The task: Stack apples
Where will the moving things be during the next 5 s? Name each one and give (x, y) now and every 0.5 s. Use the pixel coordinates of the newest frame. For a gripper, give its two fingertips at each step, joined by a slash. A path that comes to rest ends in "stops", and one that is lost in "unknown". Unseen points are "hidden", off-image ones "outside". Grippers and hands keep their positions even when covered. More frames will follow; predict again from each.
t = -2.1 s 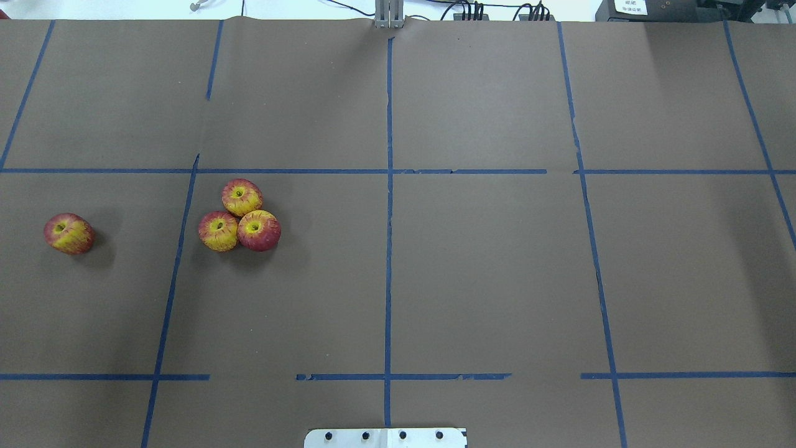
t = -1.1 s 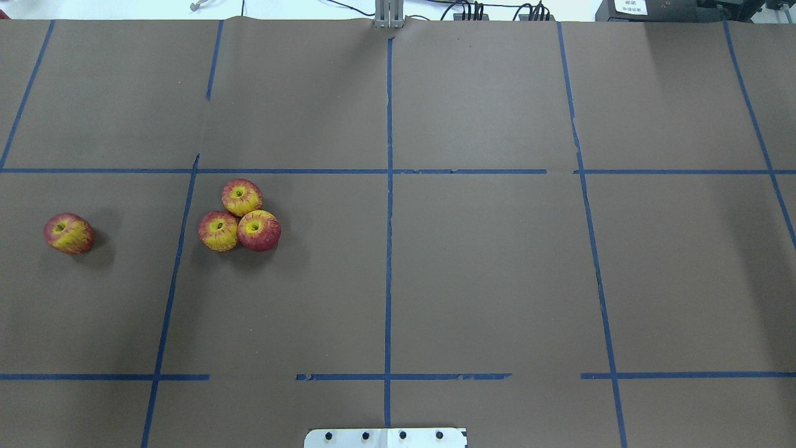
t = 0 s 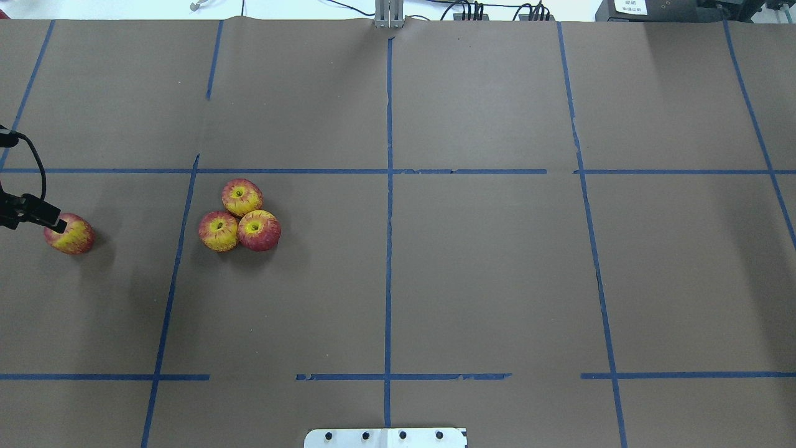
red-yellow apple: (68, 234) (68, 234) (68, 234) (68, 234) (76, 228) (127, 213) (182, 208) (220, 212) (227, 211) stops
robot's left gripper: (17, 223)/(60, 228) (32, 224)/(76, 228) (42, 226)/(85, 230) (49, 235)/(91, 240) (62, 234)/(94, 239) (106, 212)/(138, 215) (189, 221)/(222, 220) (213, 223)/(246, 221) (216, 221)/(249, 220) (213, 215)/(247, 214) (206, 213)/(250, 211)

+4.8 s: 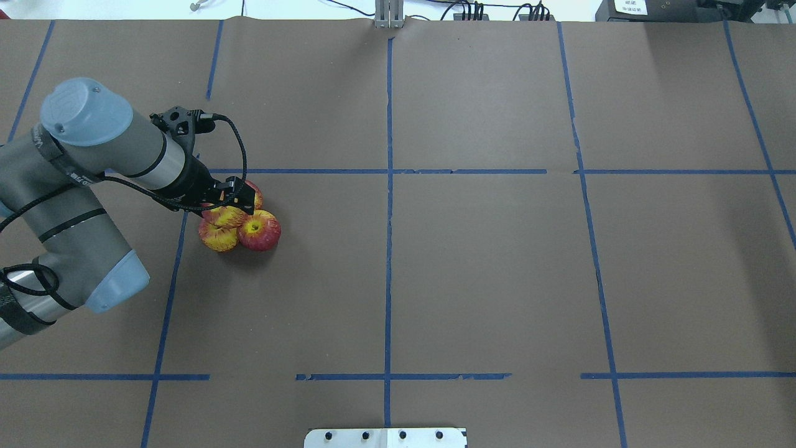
robot's left gripper: (209, 213)/(248, 212) (203, 213)/(247, 211) (147, 203)/(195, 203) outside/(39, 186) outside outside outside outside outside outside outside

